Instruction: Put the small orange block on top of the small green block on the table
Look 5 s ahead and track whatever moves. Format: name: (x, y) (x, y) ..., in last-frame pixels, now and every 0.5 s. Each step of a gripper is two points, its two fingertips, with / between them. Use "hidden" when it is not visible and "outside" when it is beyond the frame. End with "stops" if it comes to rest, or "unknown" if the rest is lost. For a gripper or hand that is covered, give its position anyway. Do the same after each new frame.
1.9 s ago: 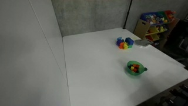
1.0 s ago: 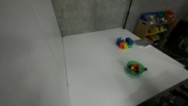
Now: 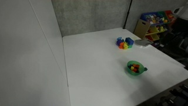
small orange block: (135, 70) (135, 70) (135, 70) (135, 70) (135, 70) (135, 70) (135, 70) (135, 70) (135, 70) (134, 70) (135, 66)
gripper: (166, 47)/(159, 50) (157, 52)/(150, 55) (151, 56)/(144, 60) (149, 57)/(143, 61) (148, 60)/(142, 64) (144, 65)/(138, 68) (142, 67)/(136, 70) (140, 68)/(135, 71) (137, 69)/(135, 71) (136, 70)/(135, 71) (136, 66)/(135, 67)

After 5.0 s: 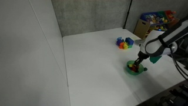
small orange block: (135, 66) (140, 62) (150, 62) (149, 65) (146, 68) stops
small yellow block: (131, 66) (134, 69) stops
gripper: (136, 66)/(135, 67) (143, 61)/(141, 62) (153, 62)/(151, 63) (152, 65)/(150, 66) (149, 67)/(147, 67) (148, 67)/(146, 68) (150, 62)/(144, 66) (154, 58)/(147, 61) (163, 54)/(155, 57) (176, 46)/(168, 48) outside/(180, 40)

